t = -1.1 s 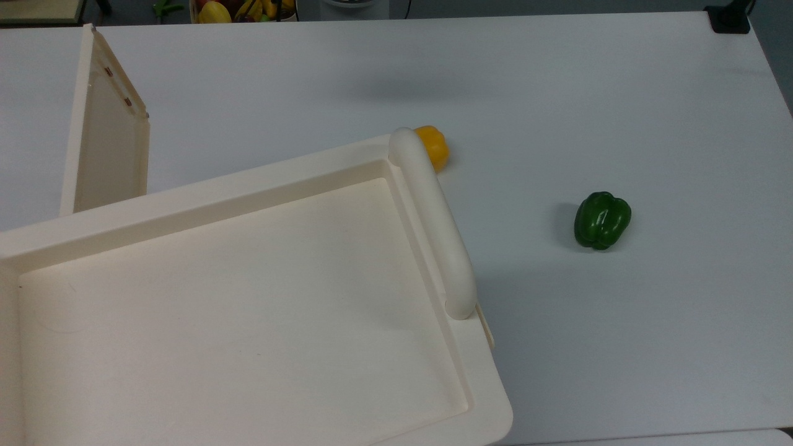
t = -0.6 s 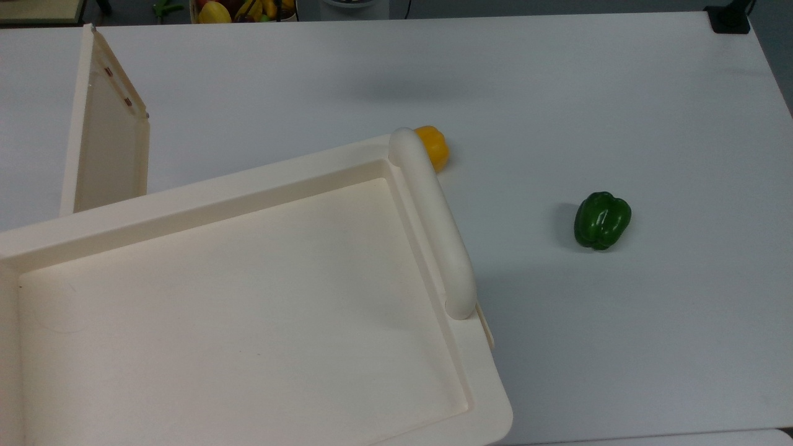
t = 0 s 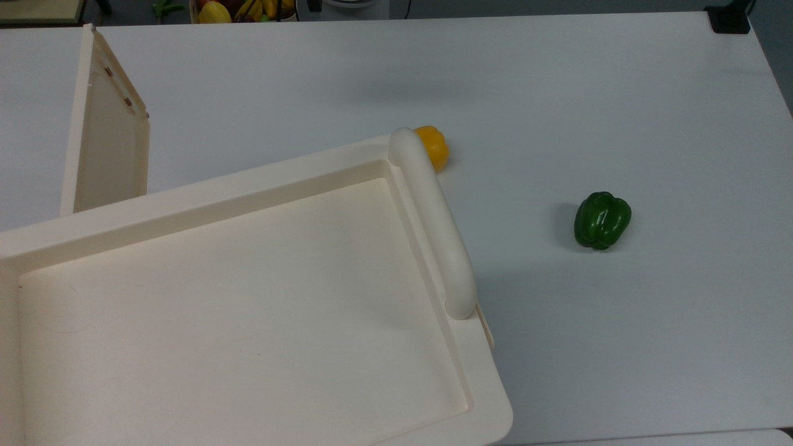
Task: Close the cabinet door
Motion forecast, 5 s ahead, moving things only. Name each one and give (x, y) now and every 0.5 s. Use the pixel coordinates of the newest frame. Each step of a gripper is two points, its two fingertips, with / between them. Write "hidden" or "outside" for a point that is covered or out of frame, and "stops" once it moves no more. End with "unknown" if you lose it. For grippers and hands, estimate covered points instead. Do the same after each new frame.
cream cabinet door: (109, 159) (109, 159) (109, 159) (109, 159) (109, 159) (156, 166) (191, 183) (215, 205) (224, 219) hidden hidden
gripper: (317, 6)/(318, 6) outside outside outside (45, 67)/(46, 67) (120, 108)/(121, 108) (204, 147)/(205, 147) (258, 191)/(258, 191) (274, 223)/(275, 222) (266, 238)/(267, 238) (256, 204)/(259, 204)

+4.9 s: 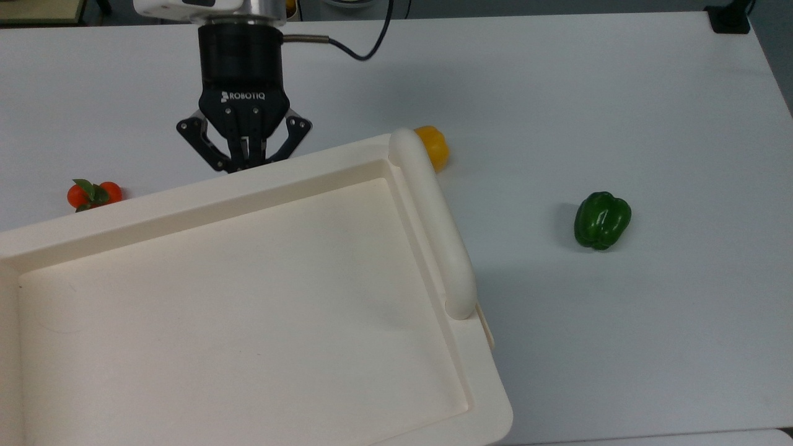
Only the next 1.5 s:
gripper: (254, 213)/(256, 213) (218, 95)/(262, 91) outside outside

